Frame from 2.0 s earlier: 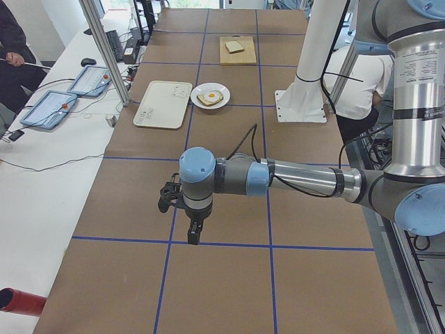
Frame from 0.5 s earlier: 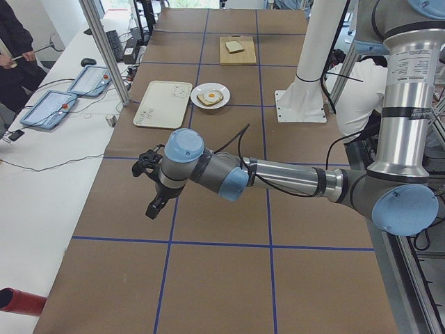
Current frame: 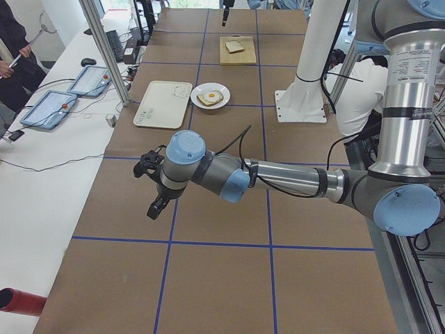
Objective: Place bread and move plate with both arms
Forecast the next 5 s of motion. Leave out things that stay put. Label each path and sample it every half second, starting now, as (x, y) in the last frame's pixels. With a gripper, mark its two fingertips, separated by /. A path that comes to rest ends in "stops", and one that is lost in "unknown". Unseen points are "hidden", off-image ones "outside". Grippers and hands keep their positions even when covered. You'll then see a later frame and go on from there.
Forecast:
plain bread slice: (234, 47) (234, 47) (234, 47) (234, 47) (235, 47) (235, 48) (236, 49) (229, 46) (223, 43) (216, 40) (210, 54)
robot's right gripper: (223, 26)/(223, 22) (225, 40)/(226, 37) (231, 41)/(232, 37) (232, 43)/(233, 40) (233, 45)/(233, 42) (234, 46)/(234, 44) (234, 45)/(234, 45) (234, 41)/(234, 40) (230, 32)/(230, 32) (217, 31)/(218, 31) (204, 41)/(205, 41)

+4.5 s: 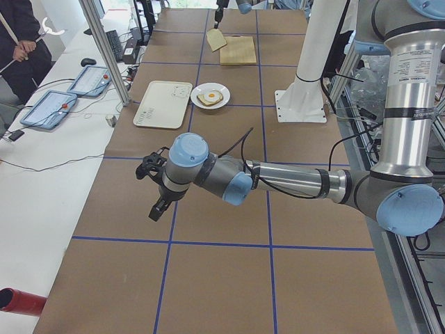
plain bread slice: (216, 40) (210, 54) (204, 68) (203, 79) (204, 86) (206, 87) (207, 89) stops
robot's left gripper: (156, 217)/(172, 196) (156, 218)/(172, 197) (157, 219)/(172, 198) (157, 219)/(172, 198) (156, 218)/(172, 198) (156, 219)/(172, 198) (156, 220)/(172, 199) (156, 220)/(172, 199) (155, 217)/(170, 196) (156, 198)/(172, 178) (169, 165)/(179, 145)
robot's right gripper: (217, 31)/(218, 31) (204, 41)/(205, 41) (208, 60)/(208, 60) (208, 74)/(208, 74) (213, 79)/(214, 79) (218, 81)/(218, 81) (217, 83)/(217, 83) (218, 83)/(224, 83) (213, 76)/(219, 69) (197, 48)/(198, 38) (200, 17)/(197, 9)

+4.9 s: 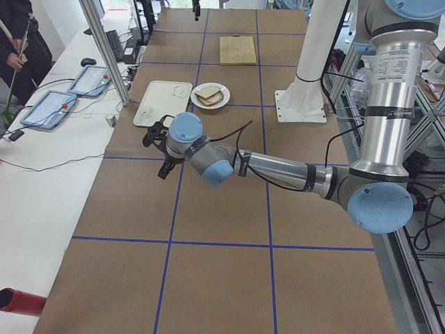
robot's left gripper: (166, 171)/(178, 152) (189, 139)/(192, 120) (205, 123)/(205, 105) (212, 119)/(212, 105) (219, 112)/(218, 101) (220, 111)/(220, 101) (218, 109)/(217, 100) (216, 107)/(215, 100) (215, 107)/(214, 101) (215, 104)/(215, 102) (215, 99)/(215, 98)
robot's right gripper: (198, 21)/(195, 13) (214, 7)/(212, 1) (221, 5)/outside stops

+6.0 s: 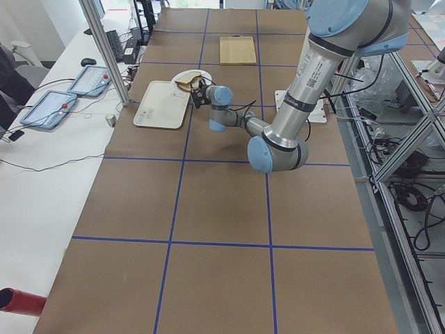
plain bread slice: (188, 77) (167, 84) (161, 90) (158, 94) stops
white round plate: (192, 81) (171, 87) (165, 93) (162, 98) stops
toast with fried egg: (191, 83) (170, 90) (164, 95) (161, 99) stops
robot's left gripper: (202, 90)/(202, 90) (183, 94)/(183, 93) (173, 100)/(172, 99) (173, 100)/(173, 99) (182, 105)/(177, 93) (190, 108)/(187, 92) (187, 123)/(190, 109) (165, 160)/(176, 147) (161, 204)/(175, 187) (176, 242)/(188, 219) (183, 248)/(193, 224)

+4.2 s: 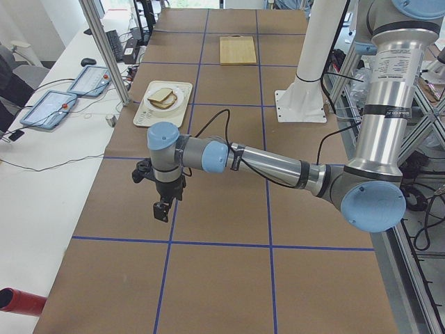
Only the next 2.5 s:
robot's left gripper: (167, 225)/(180, 205) (180, 247)/(191, 223) (184, 247)/(194, 223) (187, 249)/(197, 224) stops

